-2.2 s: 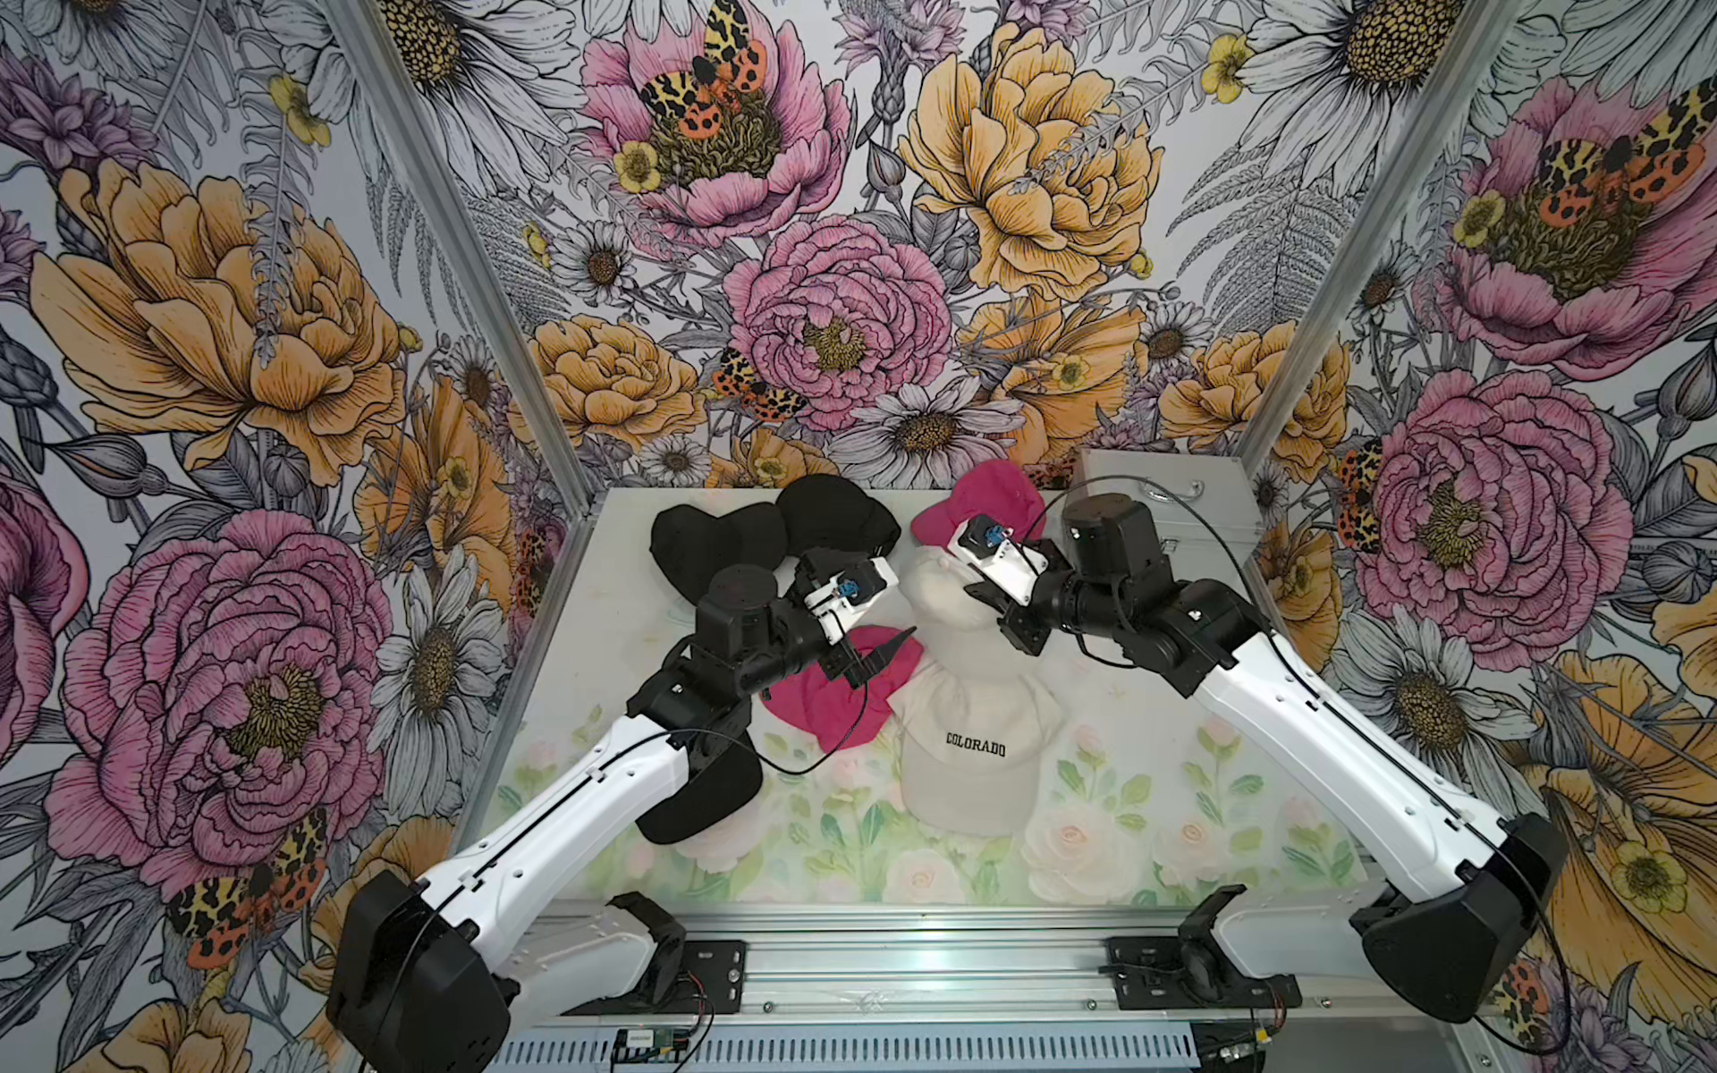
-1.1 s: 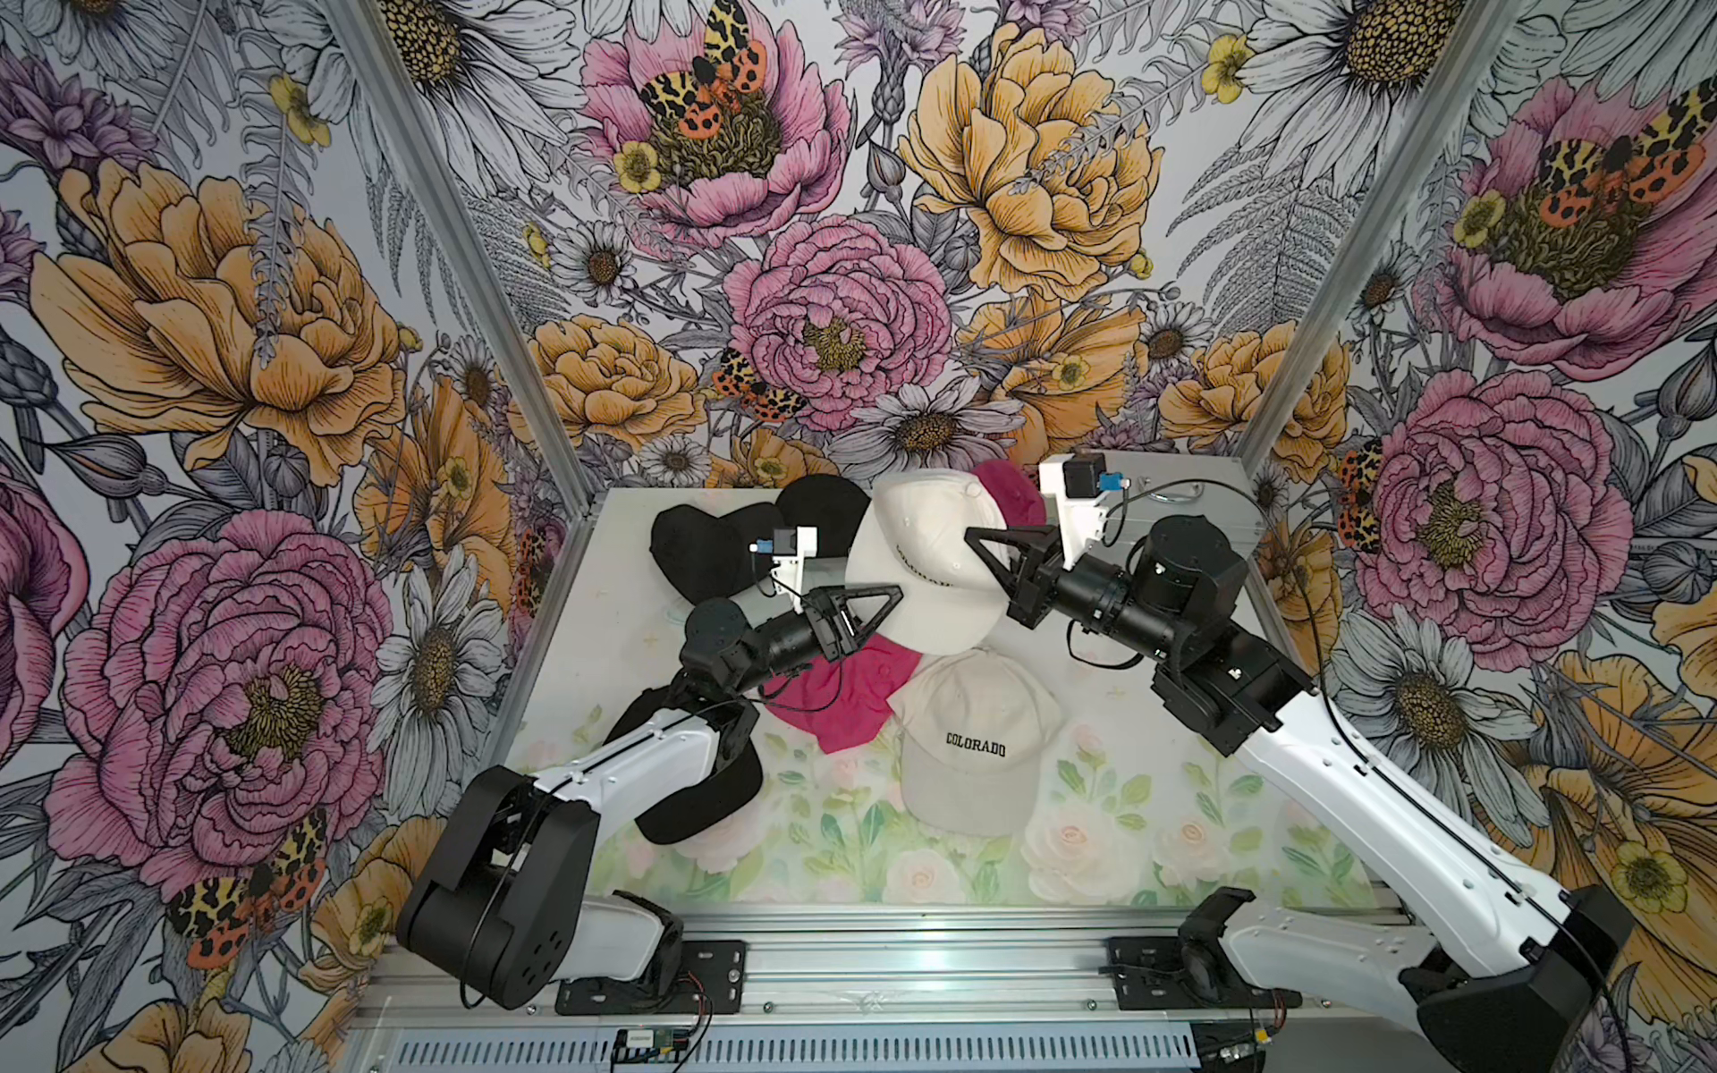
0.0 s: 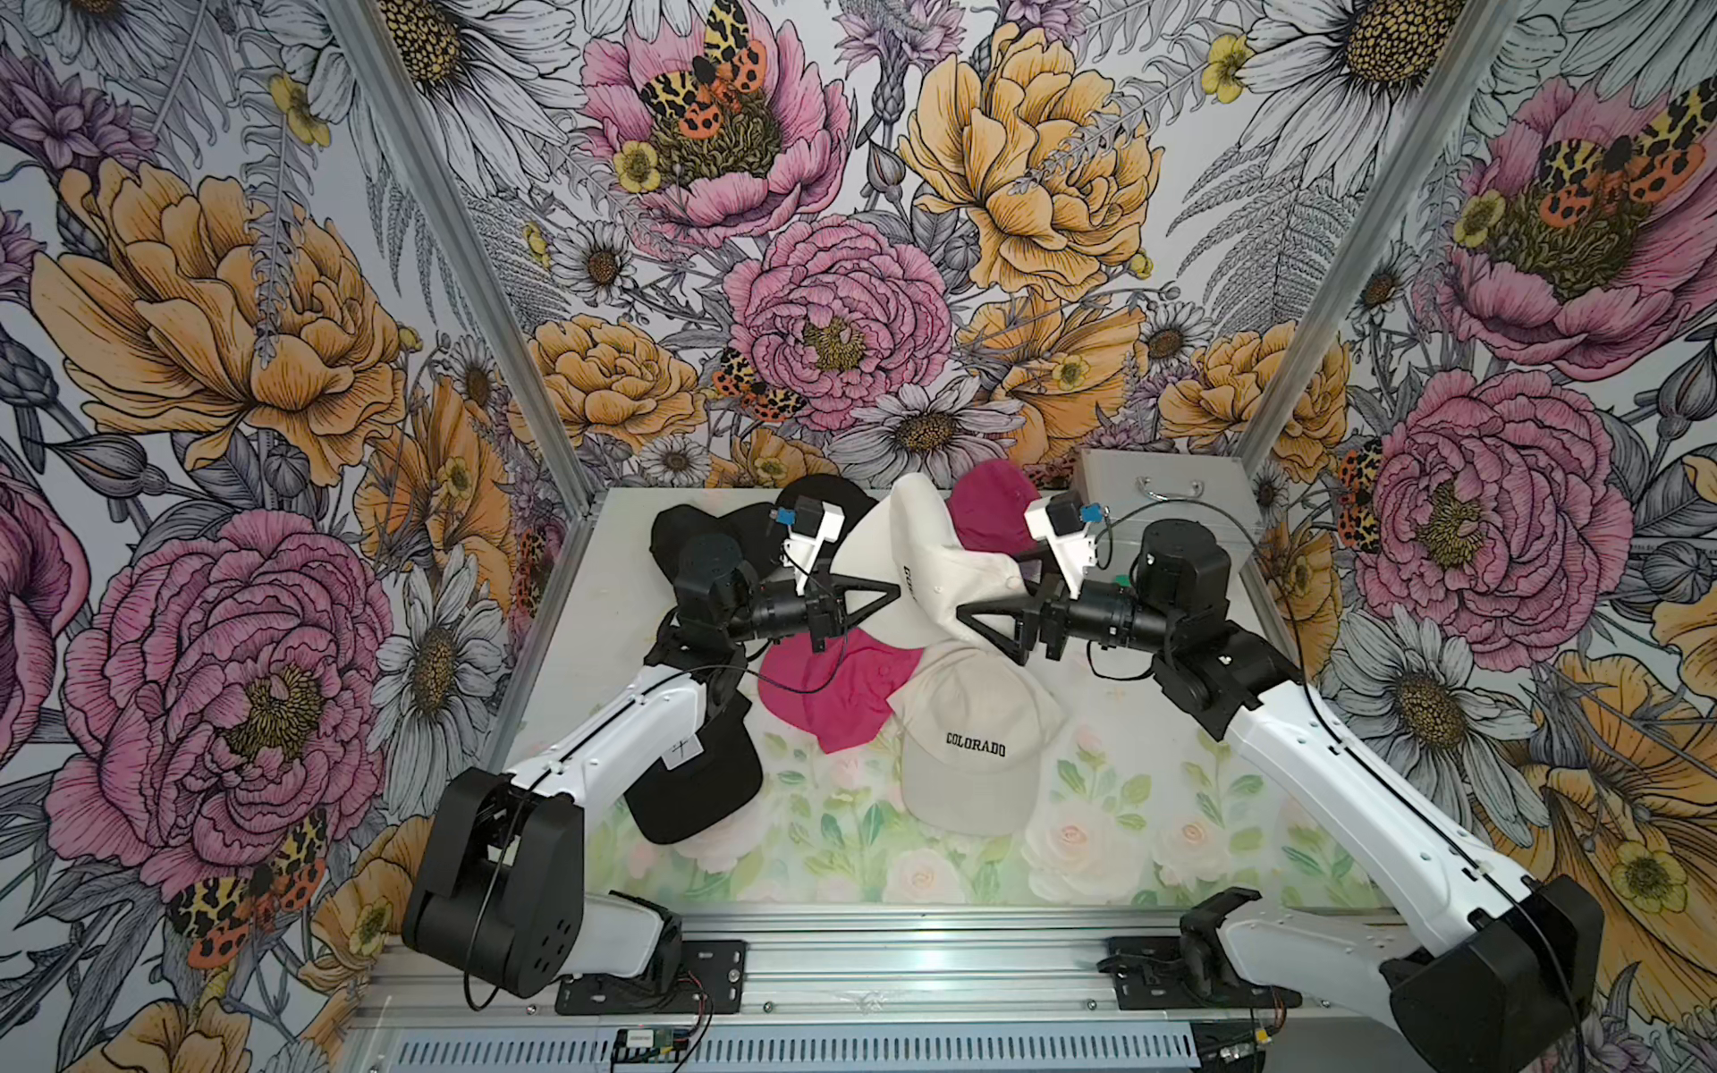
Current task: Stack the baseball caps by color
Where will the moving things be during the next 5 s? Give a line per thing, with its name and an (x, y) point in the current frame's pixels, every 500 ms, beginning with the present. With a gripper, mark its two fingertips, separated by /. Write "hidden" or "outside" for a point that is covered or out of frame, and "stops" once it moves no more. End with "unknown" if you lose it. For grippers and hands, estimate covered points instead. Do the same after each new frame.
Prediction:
white Colorado baseball cap: (915, 563) (926, 566) (909, 561) (901, 561) (901, 561) (899, 563) (954, 686) (942, 728) stops
robot's left gripper: (900, 591)/(901, 592) (906, 592)/(907, 593) (886, 582)/(887, 583) (878, 579)/(879, 580) (875, 582)/(876, 583) (862, 581)/(874, 588) (806, 555)/(856, 585) (921, 628)/(936, 702) (945, 676)/(941, 730) (929, 682)/(921, 744) (945, 681)/(934, 740)
robot's right gripper: (955, 612)/(982, 569) (935, 623)/(955, 578) (938, 617)/(943, 597) (945, 604)/(947, 594) (937, 600)/(950, 567) (943, 591)/(944, 589) (943, 668)/(944, 666) (946, 733)/(946, 729) stops

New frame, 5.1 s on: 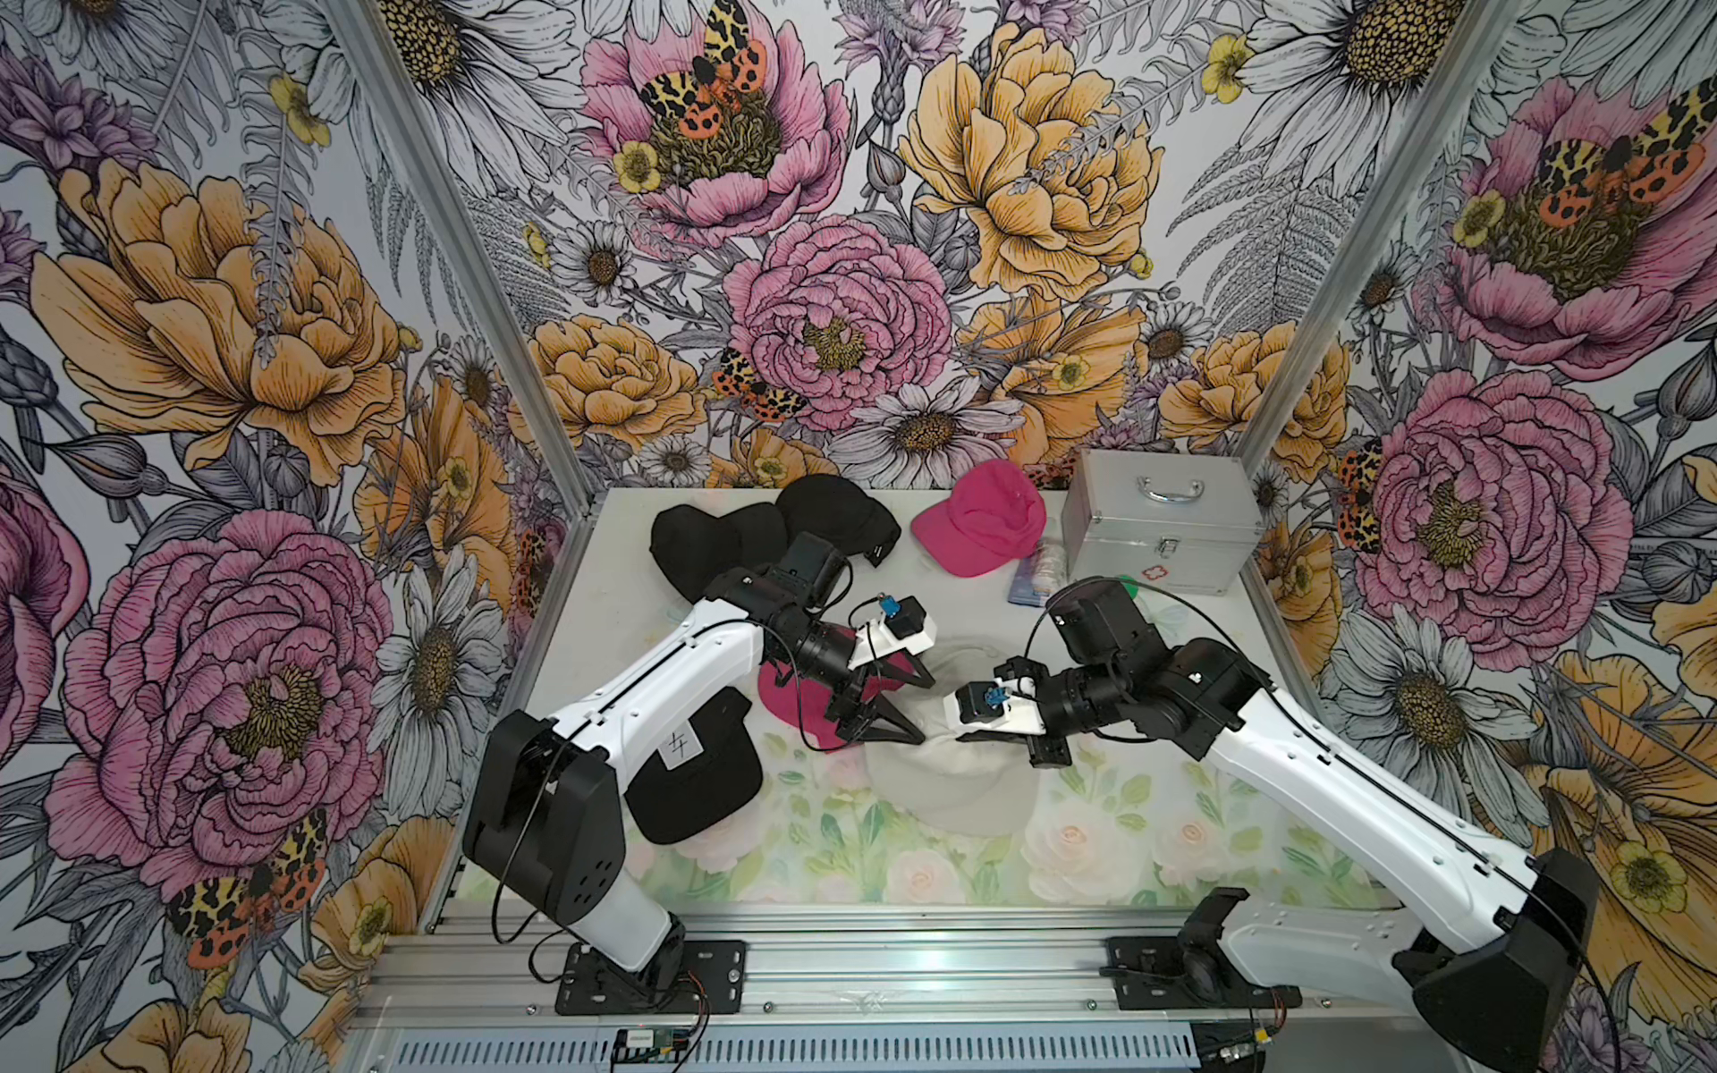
white Colorado baseball cap: (952, 732) (947, 730) (916, 730) (938, 728) (984, 738) (989, 738) (986, 739) (975, 747) stops
robot's left gripper: (931, 687)/(922, 739) (922, 719)/(922, 720) (893, 681)/(893, 682) (924, 696)/(923, 697) (965, 687)/(966, 688) (958, 686)/(964, 689) (947, 671)/(948, 671) (940, 684)/(941, 684) (928, 682)/(938, 684) (867, 652)/(931, 660) (932, 713)/(994, 731)
robot's right gripper: (960, 736)/(959, 733) (965, 725)/(964, 722) (979, 742)/(977, 722) (998, 728)/(999, 726) (1048, 710)/(1049, 709) (1051, 716)/(1053, 715) (1043, 718)/(1045, 717) (1041, 722)/(1043, 721) (1018, 688)/(1037, 681) (1009, 649)/(1078, 642) (1004, 722)/(1067, 726)

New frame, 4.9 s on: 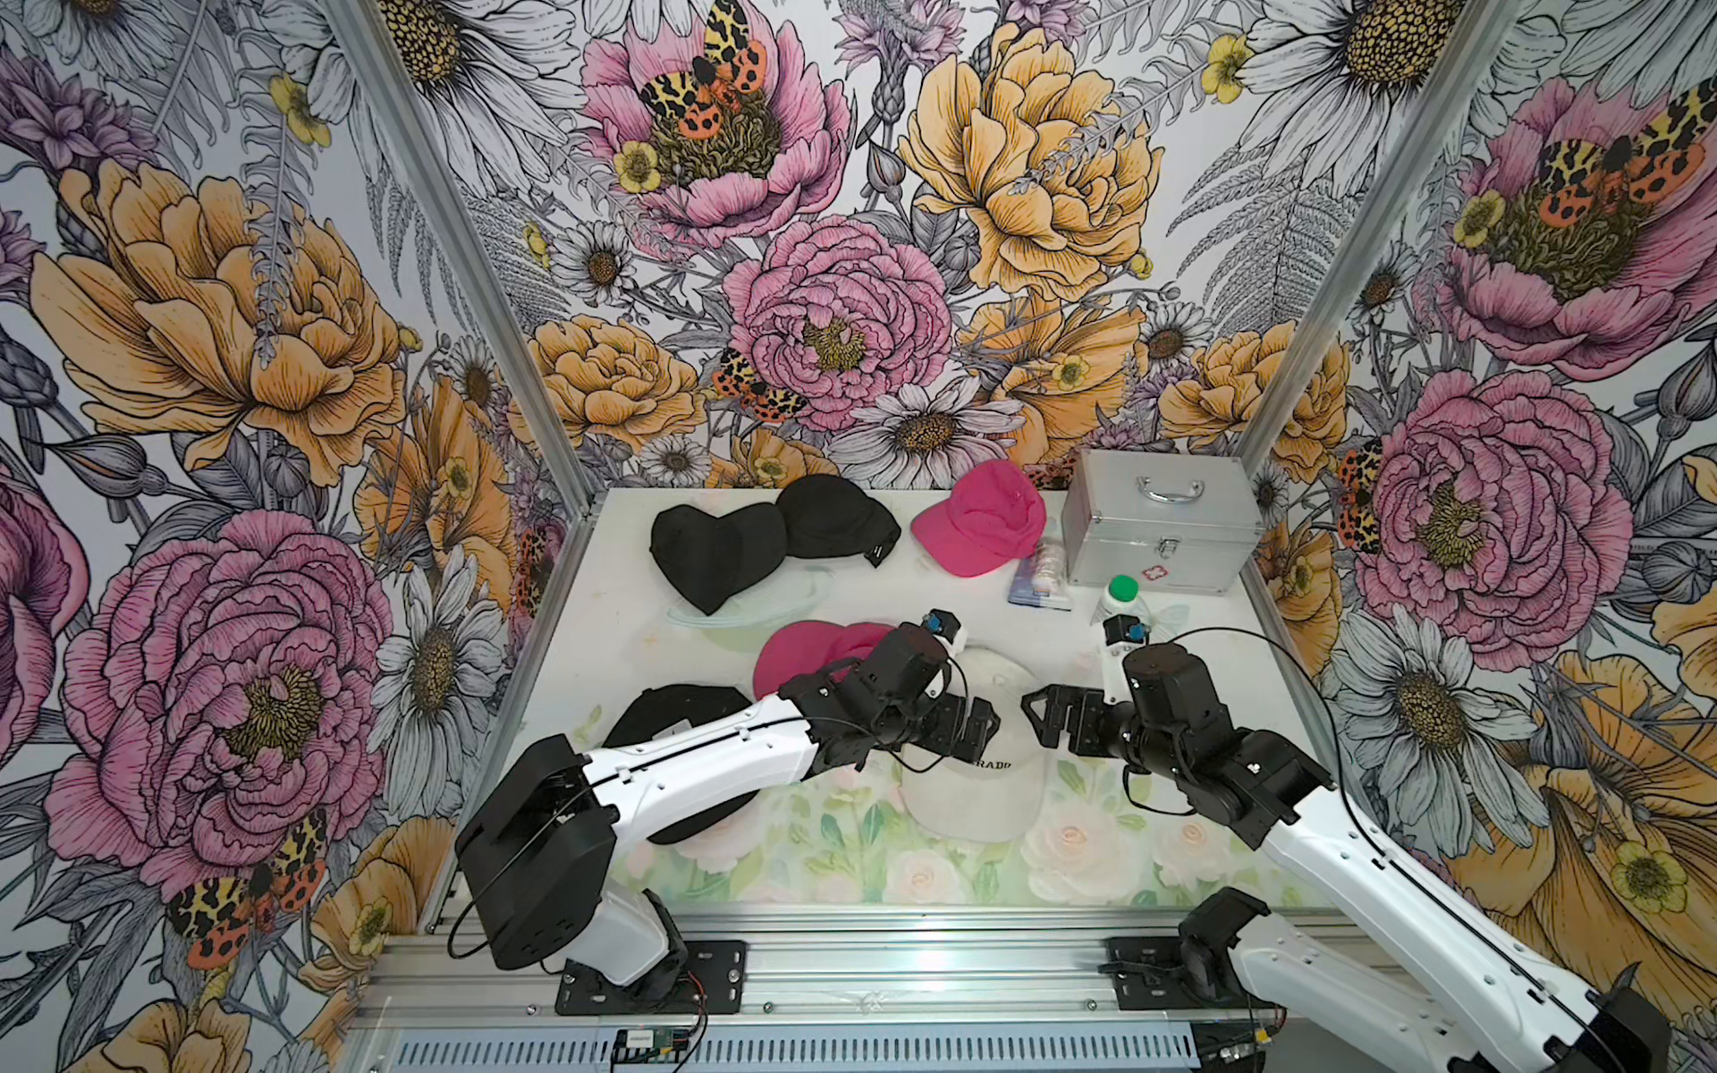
white Colorado baseball cap: (976, 746) (958, 727) (967, 708) (971, 708) (971, 706) (969, 694) (970, 689) (973, 689) (976, 689) (1015, 668) (1031, 660)
white Colorado baseball cap: (974, 738) (958, 722) (967, 705) (971, 703) (971, 701) (969, 691) (970, 687) (973, 687) (976, 687) (1015, 665) (1031, 658)
robot's left gripper: (933, 702)/(996, 724) (909, 710)/(968, 717) (906, 708)/(964, 710) (894, 749)/(952, 751) (902, 757)/(959, 759) (909, 747)/(966, 747) (903, 729)/(960, 725) (898, 709)/(955, 704) (911, 696)/(967, 693) (948, 676)/(1002, 674) (943, 668)/(995, 664)
robot's right gripper: (1021, 704)/(1084, 710) (969, 711)/(1032, 712) (981, 671)/(1046, 673) (1064, 754)/(1083, 757) (1043, 749)/(1045, 749) (1035, 714)/(1041, 716) (1065, 674)/(1106, 690) (984, 659)/(1046, 667) (955, 648)/(1021, 652) (992, 625)/(1058, 635) (997, 604)/(1063, 614)

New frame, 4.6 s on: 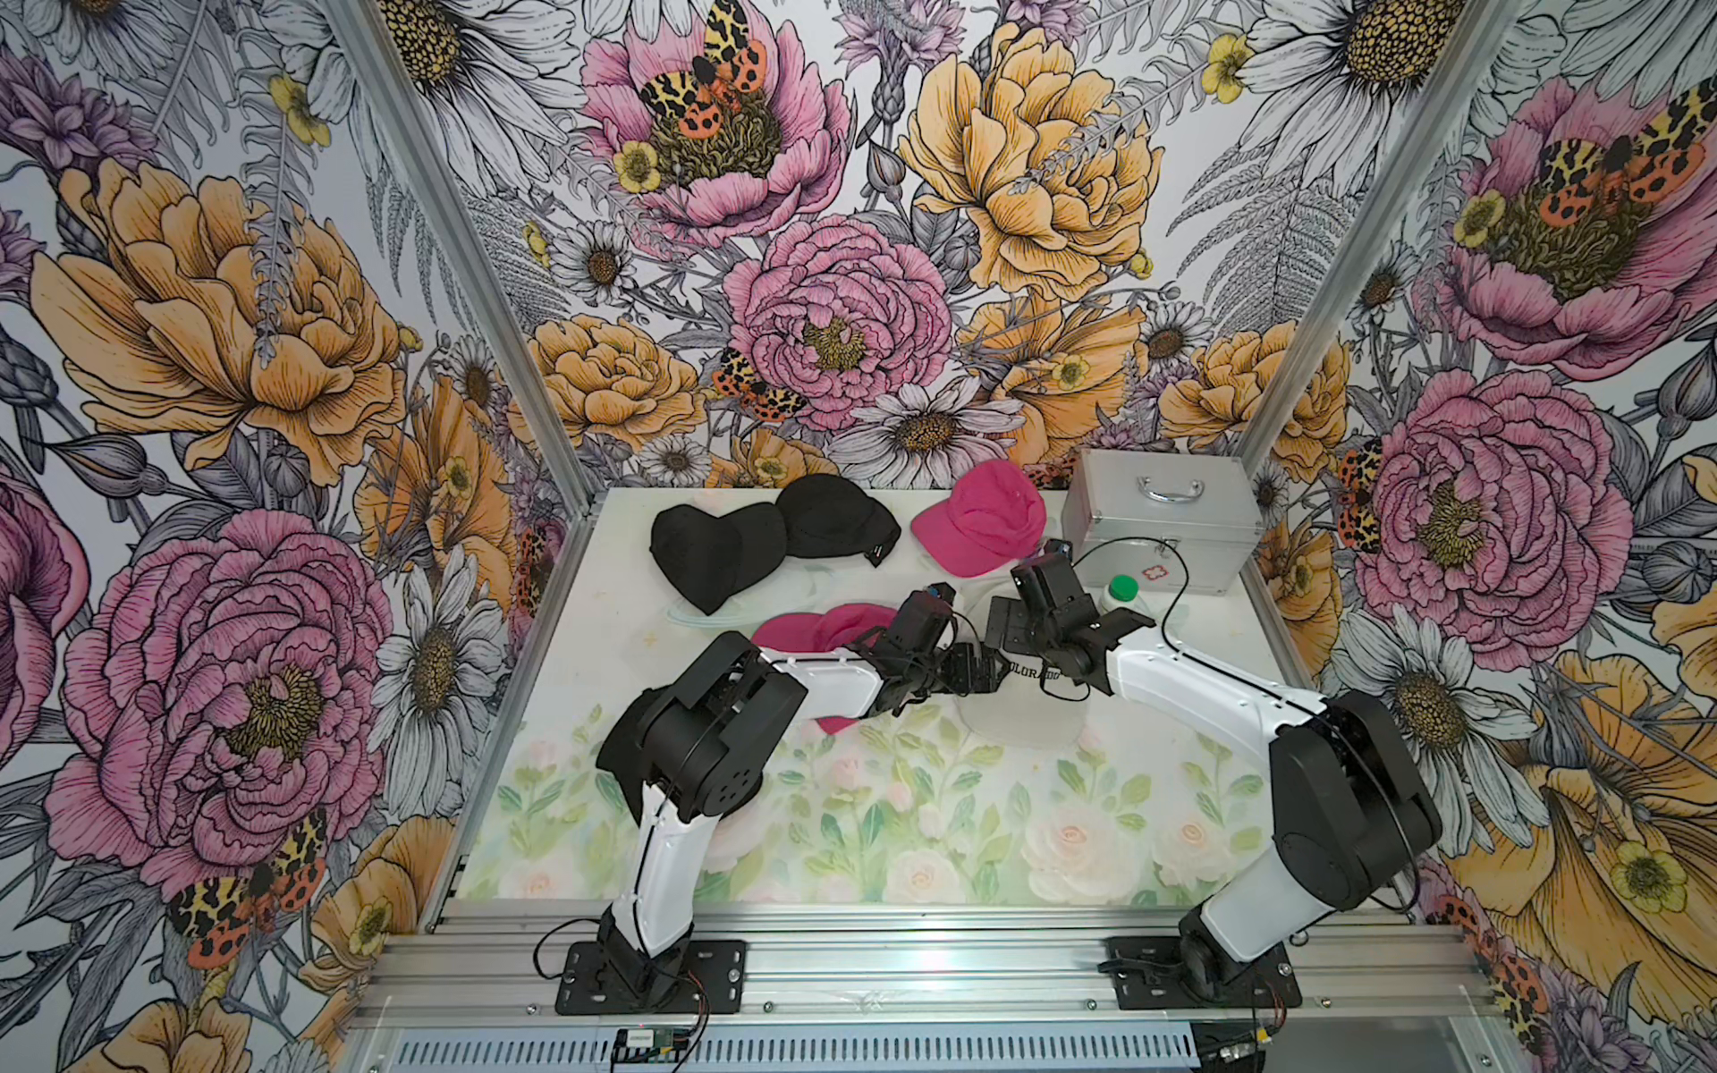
pink baseball cap: (821, 665) (821, 665) (821, 665) (821, 665) (820, 665) (825, 659) (861, 630) (897, 601) stops
robot's left gripper: (958, 670)/(1011, 668) (928, 657)/(980, 651) (819, 636)/(875, 619) (790, 738)/(845, 709) (770, 771)/(819, 735) (741, 763)/(788, 725) (777, 718)/(819, 686) (781, 667)/(815, 644) (811, 633)/(819, 606) (855, 612)/(848, 584) (855, 604)/(848, 587)
robot's right gripper: (996, 618)/(1061, 628) (1000, 593)/(1066, 605) (954, 586)/(1014, 597) (844, 617)/(902, 621) (849, 624)/(908, 634) (840, 635)/(891, 644) (852, 619)/(856, 619) (884, 562)/(887, 560) (902, 555)/(904, 552) (891, 550)/(893, 546) (910, 554)/(912, 551)

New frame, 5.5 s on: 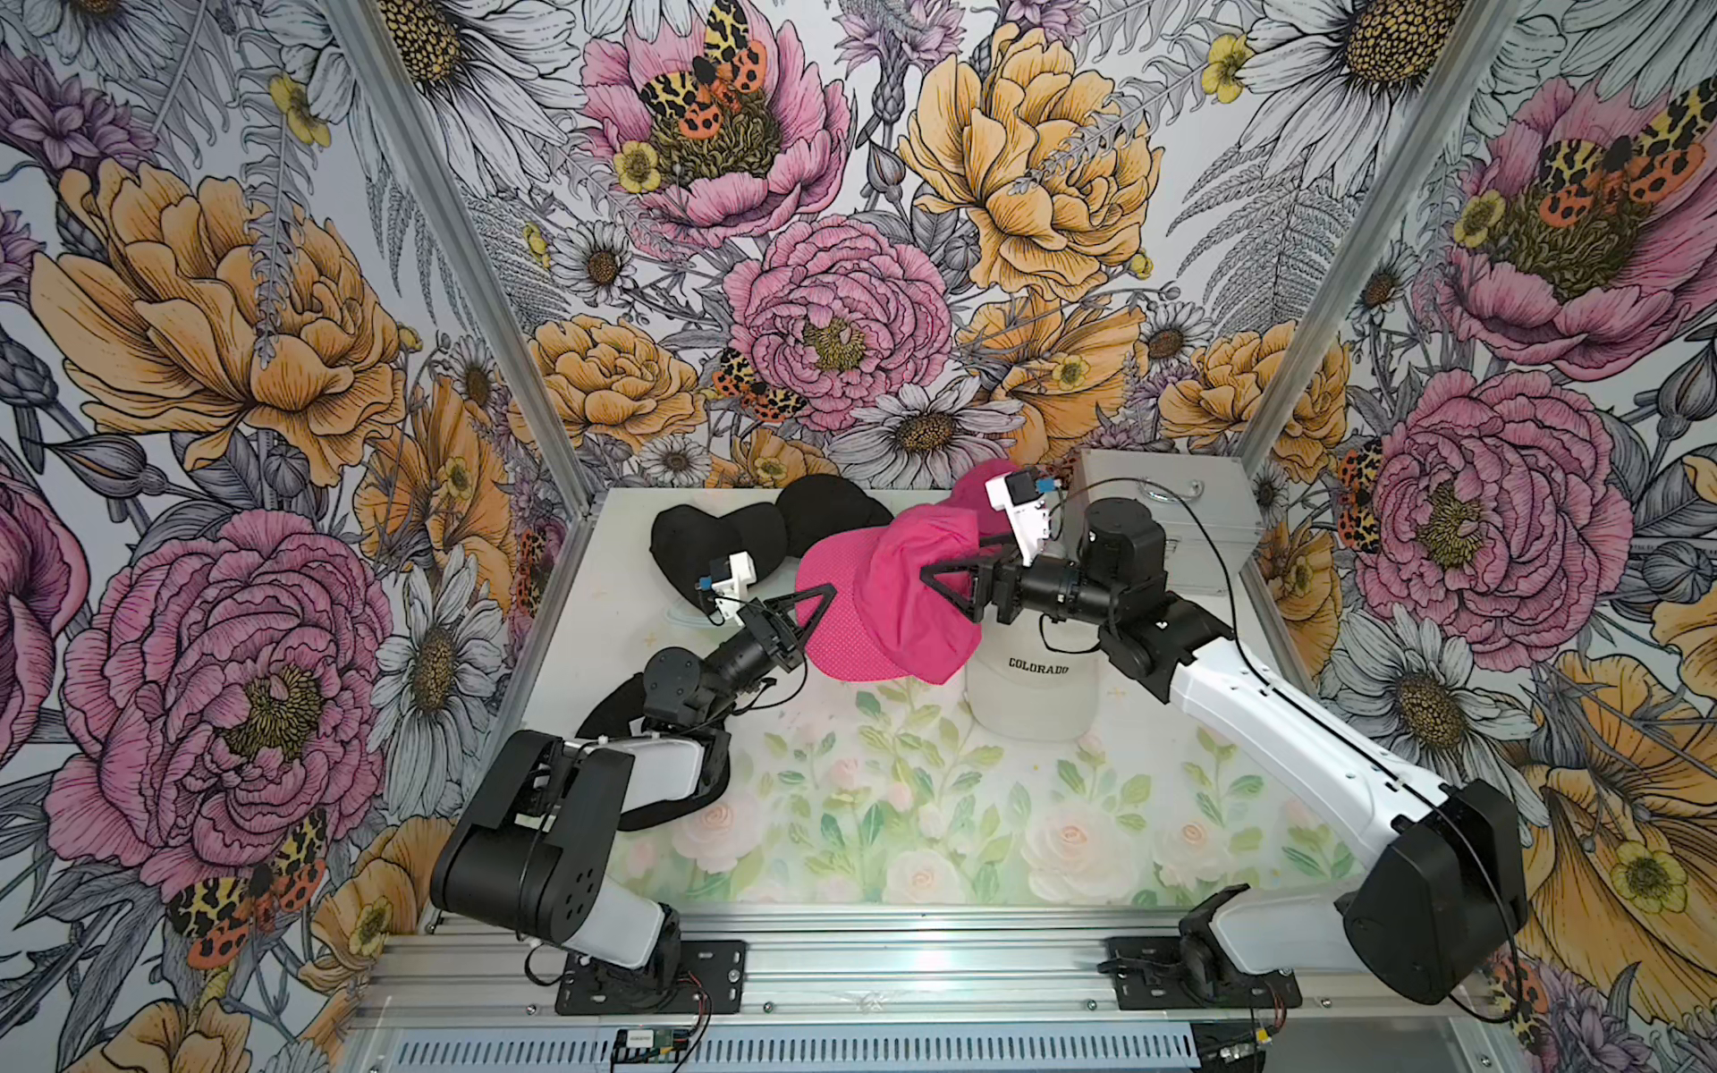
pink baseball cap: (888, 596) (890, 604) (893, 604) (891, 604) (890, 604) (890, 606) (901, 593) (898, 617) (895, 641) (899, 673) (914, 719)
robot's left gripper: (833, 590)/(833, 589) (835, 586)/(835, 585) (846, 587)/(846, 586) (839, 584)/(839, 583) (830, 589)/(830, 588) (843, 589)/(843, 588) (853, 564)/(853, 564) (833, 553)/(832, 552) (833, 576)/(833, 575) (795, 590)/(808, 572) (815, 600)/(862, 631)
robot's right gripper: (923, 571)/(953, 550) (966, 559)/(1007, 566) (936, 576)/(968, 589) (934, 582)/(945, 583) (960, 565)/(986, 569) (952, 593)/(990, 604) (945, 576)/(964, 576) (971, 563)/(972, 562) (946, 598)/(946, 595) (926, 629)/(926, 624) (909, 691)/(909, 685)

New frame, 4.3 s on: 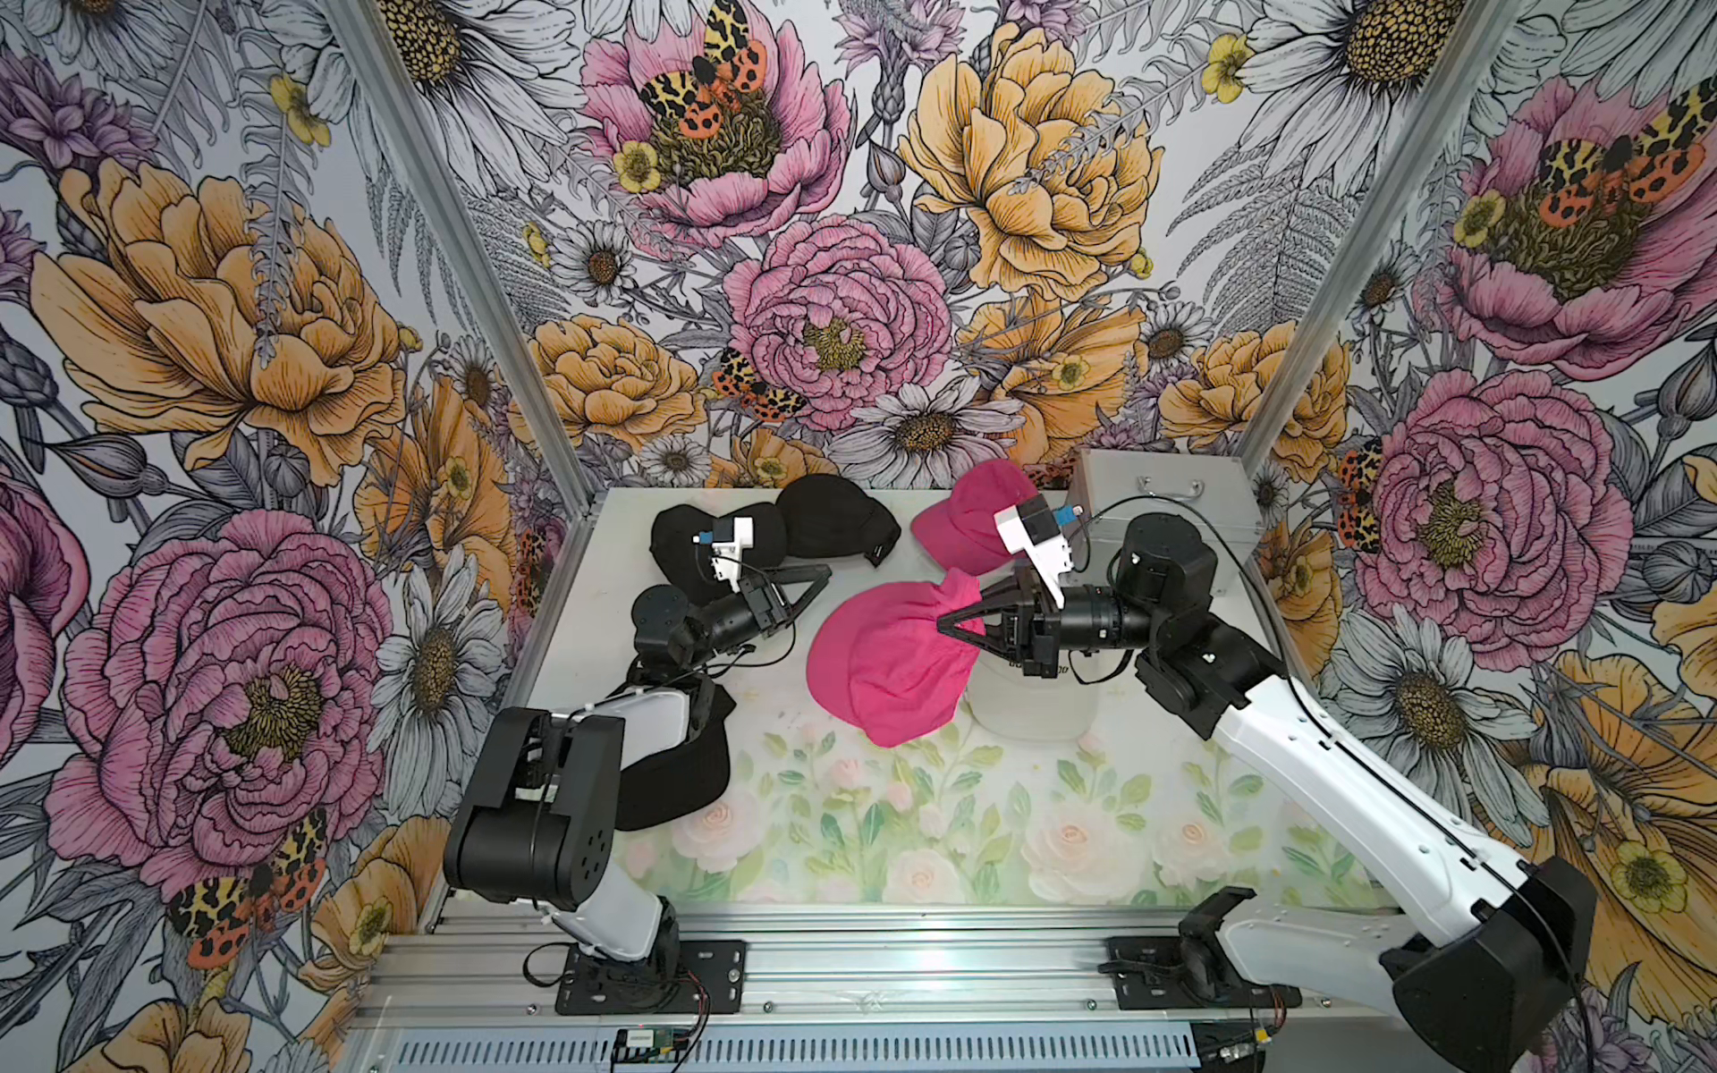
pink baseball cap: (893, 657) (909, 704) (925, 750) (917, 759) (900, 753) (894, 742) (884, 728) (876, 715) (880, 709) (882, 696) (880, 663)
robot's left gripper: (825, 578)/(827, 570) (790, 577)/(835, 591) (866, 644)/(889, 713) (914, 682)/(918, 747) (904, 713)/(904, 715) (892, 697)/(892, 699) (887, 668)/(887, 670) (882, 653)/(883, 655) (887, 660)/(888, 662) (855, 645)/(856, 646) (854, 604)/(857, 604)
robot's right gripper: (937, 623)/(937, 619) (906, 672)/(906, 667) (920, 711)/(918, 704) (919, 735)/(917, 729) (918, 724)/(914, 713) (945, 743)/(939, 717) (948, 719)/(950, 692) (934, 694)/(934, 692) (938, 675)/(938, 673) (916, 643)/(916, 641) (910, 615)/(911, 613)

